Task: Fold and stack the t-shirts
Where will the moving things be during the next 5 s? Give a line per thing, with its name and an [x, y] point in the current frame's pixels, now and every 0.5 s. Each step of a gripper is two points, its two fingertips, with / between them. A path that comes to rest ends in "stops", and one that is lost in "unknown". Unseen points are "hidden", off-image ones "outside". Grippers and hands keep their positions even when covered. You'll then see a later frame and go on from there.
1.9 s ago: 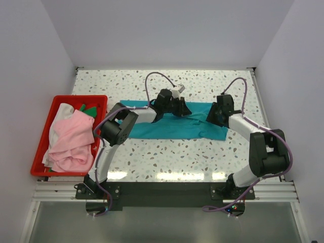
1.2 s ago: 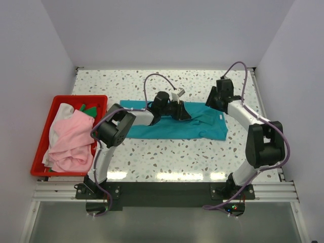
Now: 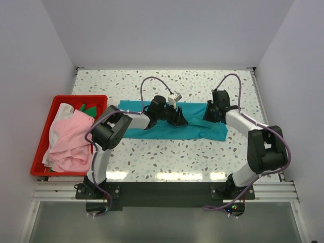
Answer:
teal t-shirt: [173, 120] [173, 120] [173, 120] [173, 121] [173, 121] [174, 118] [175, 113] [176, 114] [182, 115] stops
robot's left gripper: [183, 120]/[188, 123] [186, 107]/[192, 109] [195, 120]/[200, 123] [194, 126]/[199, 129] [194, 128]/[199, 132] [191, 131]/[196, 135] [154, 104]/[162, 104] [144, 119]/[149, 119] [163, 132]/[168, 132] [167, 129]/[178, 129] [147, 132]/[156, 132]
robot's right gripper: [203, 118]/[206, 119] [202, 126]/[204, 127] [210, 118]/[212, 119] [210, 117]/[212, 118] [208, 122]/[209, 122] [210, 110]/[211, 110] [205, 92]/[213, 94] [204, 109]/[205, 109] [200, 90]/[205, 91] [194, 82]/[207, 83] [197, 95]/[203, 96]

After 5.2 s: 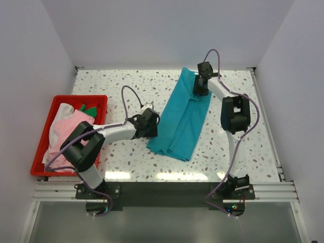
teal t-shirt: [183, 115] [181, 115] [179, 116] [179, 116] [179, 116] [179, 116] [179, 116] [180, 121] [180, 115] [181, 109] [181, 105]
robot's left gripper: [147, 134]/[155, 133] [161, 143]/[168, 143] [150, 140]/[161, 140] [151, 149]/[159, 149] [157, 157]/[162, 157] [158, 158]/[163, 157] [160, 158]/[160, 158] [158, 167]/[158, 167] [164, 141]/[164, 141] [168, 122]/[168, 122] [165, 108]/[165, 108]
robot's right gripper: [196, 94]/[201, 95] [184, 92]/[191, 92] [185, 88]/[197, 88] [192, 132]/[200, 133] [194, 149]/[202, 149] [194, 158]/[201, 159] [194, 158]/[195, 158] [196, 167]/[196, 167] [192, 143]/[192, 143] [195, 122]/[195, 122] [196, 109]/[196, 109]

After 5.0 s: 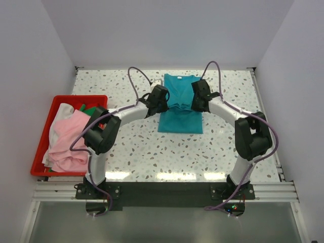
teal t-shirt: [181, 105] [181, 103] [181, 103] [181, 103] [176, 113] [173, 122] [171, 130] [171, 130] [171, 130] [171, 130] [169, 136]
robot's left gripper: [166, 107]/[166, 107] [159, 99]/[170, 97] [168, 99]/[169, 98] [167, 102]/[170, 102] [157, 117]/[159, 116] [147, 129]/[151, 128] [142, 132]/[151, 131] [138, 156]/[147, 155] [141, 157]/[149, 156] [146, 157]/[149, 157] [148, 165]/[148, 165]
robot's right gripper: [196, 109]/[196, 109] [194, 99]/[204, 102] [190, 106]/[193, 106] [188, 103]/[193, 104] [182, 117]/[186, 117] [180, 130]/[186, 130] [190, 126]/[196, 127] [191, 158]/[198, 160] [187, 162]/[193, 165] [187, 161]/[189, 163] [189, 164]/[189, 164]

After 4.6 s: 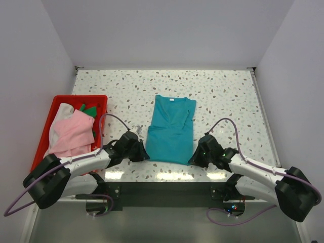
teal t-shirt: [171, 130] [169, 139] [170, 133] [171, 125] [172, 117] [172, 115] [172, 115] [172, 115] [172, 115] [172, 116] [172, 113]
robot's left gripper: [147, 158]/[149, 158] [148, 168]/[148, 168] [149, 153]/[149, 153] [150, 127]/[150, 127] [153, 99]/[157, 98] [147, 94]/[154, 91] [152, 97]/[158, 96] [154, 100]/[158, 99] [155, 100]/[157, 99] [155, 100]/[155, 100] [153, 97]/[153, 97]
robot's right gripper: [189, 162]/[190, 163] [189, 166]/[189, 166] [194, 156]/[194, 156] [196, 129]/[196, 129] [192, 96]/[198, 98] [187, 95]/[198, 97] [183, 102]/[193, 103] [185, 100]/[195, 101] [189, 99]/[196, 101] [190, 101]/[190, 101] [191, 94]/[191, 94]

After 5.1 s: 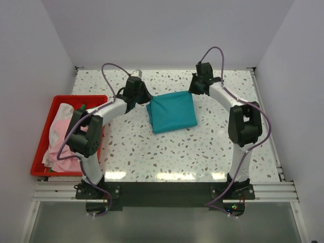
teal t-shirt: [173, 112] [167, 113] [163, 114] [162, 114] [162, 114] [163, 114] [173, 111] [213, 90] [219, 89] stops
robot's left gripper: [151, 97]/[152, 97] [145, 104]/[145, 104] [138, 110]/[138, 110] [129, 107]/[138, 102] [139, 119]/[148, 116] [140, 121]/[147, 118] [137, 112]/[144, 109] [140, 109]/[148, 107] [141, 110]/[148, 109] [140, 108]/[147, 106] [136, 110]/[143, 108]
robot's right gripper: [190, 91]/[190, 91] [179, 88]/[179, 88] [171, 91]/[182, 92] [172, 86]/[184, 85] [170, 102]/[180, 99] [165, 109]/[169, 107] [185, 102]/[185, 101] [226, 89]/[227, 89] [228, 86]/[242, 89] [212, 77]/[225, 81] [200, 92]/[210, 98]

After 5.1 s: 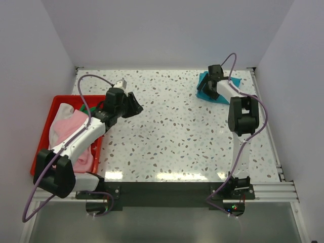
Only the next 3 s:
teal t-shirt: [219, 89] [223, 86] [226, 84] [229, 82] stops
robot's right gripper: [200, 91]/[210, 98] [214, 92]/[224, 98] [220, 88]/[229, 96] [222, 82]/[227, 92] [222, 80]/[227, 91] [222, 77]/[230, 90] [176, 106]/[192, 109]

